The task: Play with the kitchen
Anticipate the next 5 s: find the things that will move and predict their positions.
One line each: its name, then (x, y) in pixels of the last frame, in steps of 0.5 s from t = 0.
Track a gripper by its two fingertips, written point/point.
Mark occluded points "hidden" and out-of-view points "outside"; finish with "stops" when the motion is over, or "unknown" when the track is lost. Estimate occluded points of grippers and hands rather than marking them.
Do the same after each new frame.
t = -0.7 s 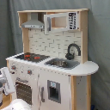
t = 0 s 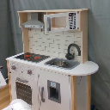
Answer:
robot gripper: (2, 67)/(8, 79) (4, 65)/(10, 76) (6, 63)/(12, 72) (9, 63)/(13, 73) (11, 63)/(15, 73) (12, 64)/(15, 73) (13, 64)/(15, 72) (13, 65)/(15, 70) (12, 66)/(15, 69) stops

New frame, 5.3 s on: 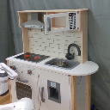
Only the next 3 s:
robot gripper: (12, 67)/(15, 69) (12, 67)/(16, 68) (11, 67)/(16, 68) (11, 67)/(16, 68) (11, 68)/(16, 68) (8, 68)/(15, 69) (3, 68)/(12, 69)

